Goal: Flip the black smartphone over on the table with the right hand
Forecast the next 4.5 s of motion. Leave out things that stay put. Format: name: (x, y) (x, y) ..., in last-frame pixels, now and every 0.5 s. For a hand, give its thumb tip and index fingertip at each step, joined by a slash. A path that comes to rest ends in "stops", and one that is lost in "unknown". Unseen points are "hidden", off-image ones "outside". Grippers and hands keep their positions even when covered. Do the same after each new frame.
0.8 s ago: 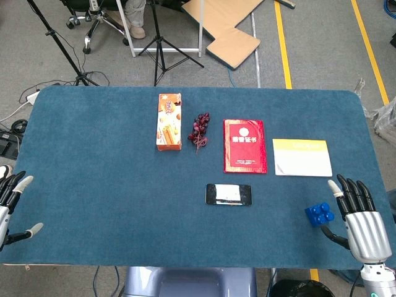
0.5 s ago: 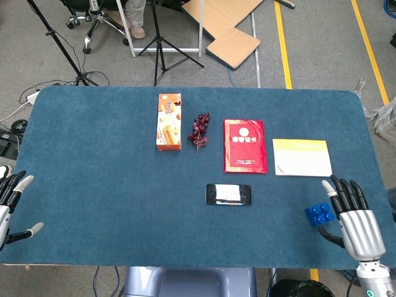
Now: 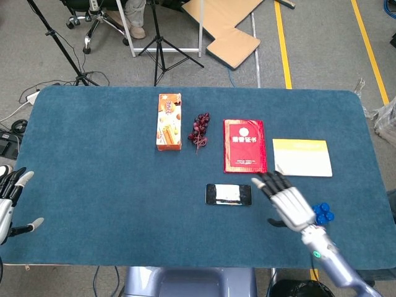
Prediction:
black smartphone: (228, 194) (228, 194) (228, 194) (228, 194) (228, 191) (228, 191) (227, 198) (224, 201) (220, 197) (218, 197)
right robot hand: (269, 220)/(252, 179) (240, 213)/(219, 179) (229, 209)/(207, 180) (231, 208)/(210, 181) (233, 204)/(215, 178) (232, 202)/(214, 181) (229, 210)/(213, 193) (227, 210)/(213, 196) (224, 198)/(211, 181) (222, 191)/(208, 171)

